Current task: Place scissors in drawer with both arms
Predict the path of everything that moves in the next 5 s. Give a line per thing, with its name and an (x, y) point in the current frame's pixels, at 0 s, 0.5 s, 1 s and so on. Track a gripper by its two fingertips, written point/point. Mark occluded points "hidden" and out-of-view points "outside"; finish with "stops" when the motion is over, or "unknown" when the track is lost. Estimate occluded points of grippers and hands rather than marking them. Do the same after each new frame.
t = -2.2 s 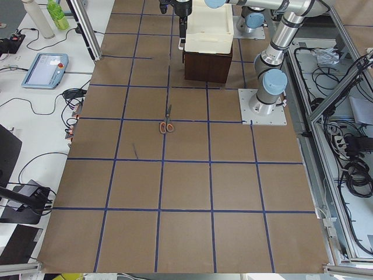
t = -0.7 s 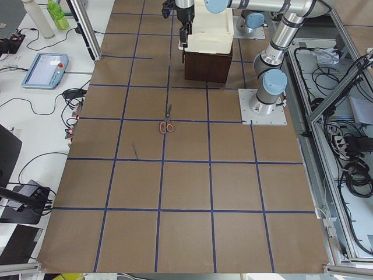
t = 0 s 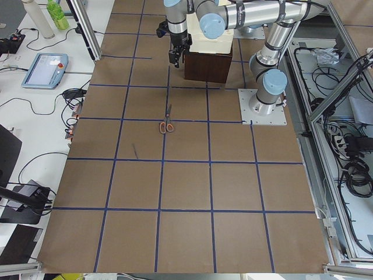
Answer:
robot's left gripper: (178, 67)/(187, 55) (168, 89)/(182, 81) (161, 100)/(177, 96) (159, 114)/(174, 113) (159, 117)/(174, 117) (160, 118)/(174, 119) (161, 119)/(174, 120) (163, 120)/(171, 120) (163, 119)/(169, 120) (161, 119)/(166, 119) (160, 119)/(166, 119)
robot's right gripper: outside (168, 5)/outside (167, 20)/(160, 14) (171, 26)/(162, 22) (175, 30)/(165, 28) (177, 32)/(166, 31) (181, 33)/(169, 33) (181, 34)/(170, 35) stops

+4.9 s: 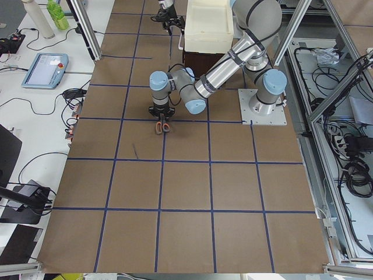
orange-handled scissors: (163, 121) (162, 121) (161, 120) (160, 118) (160, 117) (159, 113) (158, 107) (158, 102) (157, 99) (157, 90) (157, 82)
wooden drawer with white handle: (199, 44) (199, 44) (199, 44) (199, 44) (199, 44) (199, 44) (199, 44) (196, 43) (192, 43) (188, 43) (183, 44)
robot's left gripper: (160, 119)/(166, 119) (160, 119)/(165, 119) (159, 118)/(164, 118) (158, 117)/(164, 118) (158, 116)/(164, 116) (157, 110)/(163, 111) (156, 105)/(162, 105) (155, 99)/(161, 100) (155, 97)/(161, 98) (155, 90)/(161, 91) (155, 77)/(161, 78)
robot's right gripper: (182, 35)/(171, 35) (183, 35)/(172, 36) (183, 35)/(172, 36) (182, 36)/(171, 36) (182, 36)/(171, 37) (183, 37)/(172, 38) (180, 37)/(169, 37) (176, 37)/(165, 37) (172, 37)/(160, 37) (166, 38)/(155, 37) (162, 38)/(150, 36)

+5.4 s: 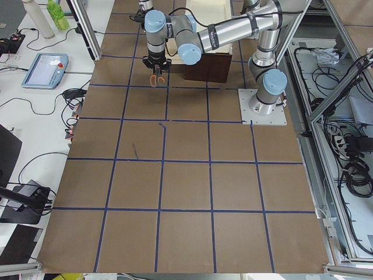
orange-handled scissors: (157, 75) (158, 59) (160, 54) (161, 50) (163, 46) (165, 42) (168, 41) (171, 42) (174, 44) (175, 46) (175, 47)
wooden drawer with white handle: (179, 44) (174, 44) (172, 44) stops
robot's left gripper: (155, 68)/(161, 69) (156, 58)/(161, 58) (156, 54)/(162, 55) (158, 50)/(163, 50) (160, 44)/(166, 44) (162, 40)/(167, 40) (165, 39)/(170, 38) (169, 40)/(174, 40) (172, 42)/(176, 42) (166, 38)/(179, 37) (163, 35)/(177, 33)
robot's right gripper: (158, 38)/(146, 36) (154, 38)/(143, 36) (153, 37)/(142, 35) (152, 32)/(141, 30) (150, 14)/(139, 11) outside outside outside stops

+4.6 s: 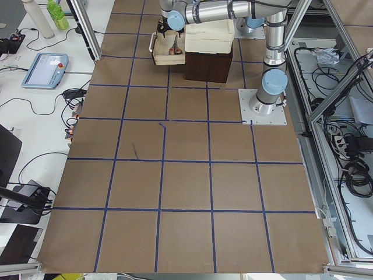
robot's left gripper: (165, 36)/(179, 36) (162, 36)/(177, 33) (160, 43)/(174, 37) (169, 49)/(179, 38) (179, 49)/(182, 37) (181, 49)/(181, 36) (184, 46)/(184, 33) (186, 45)/(186, 33) stops
robot's right gripper: outside outside outside outside (144, 7)/outside (143, 18)/(140, 11) (148, 26)/(144, 20) (151, 28)/(147, 22) (155, 28)/(151, 22) (157, 27)/(154, 21) (161, 26)/(158, 21)

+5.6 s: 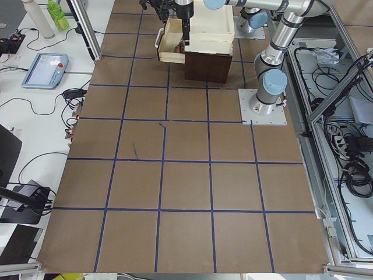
wooden drawer with white handle: (176, 42) (179, 42) (182, 43) (185, 43) (187, 43) (190, 43) stops
robot's right gripper: (165, 25)/(161, 20) (168, 26)/(164, 20) (170, 27)/(166, 22) (172, 27)/(168, 21) (174, 27)/(171, 21) (177, 27)/(173, 21) (178, 27)/(175, 22) (180, 27)/(176, 22) (181, 27)/(178, 22) (181, 27)/(178, 22) (177, 24)/(173, 18)

